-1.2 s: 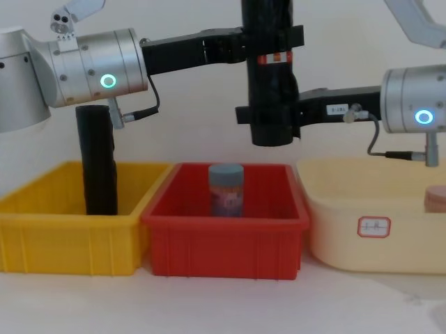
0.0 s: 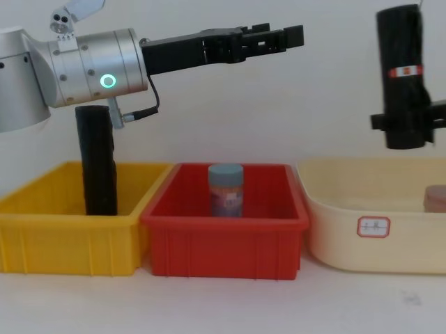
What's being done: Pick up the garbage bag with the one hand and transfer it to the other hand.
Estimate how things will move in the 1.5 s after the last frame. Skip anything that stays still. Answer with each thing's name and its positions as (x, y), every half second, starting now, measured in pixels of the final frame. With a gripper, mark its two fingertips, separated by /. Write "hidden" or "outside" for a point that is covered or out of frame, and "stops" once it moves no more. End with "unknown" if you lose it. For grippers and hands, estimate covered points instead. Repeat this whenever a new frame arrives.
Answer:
black garbage bag roll: (403, 77) (427, 100) (406, 181) (397, 200)
robot's right gripper: (374, 119)/(395, 113) (406, 122)/(428, 115) (406, 124)/outside (407, 124)/outside

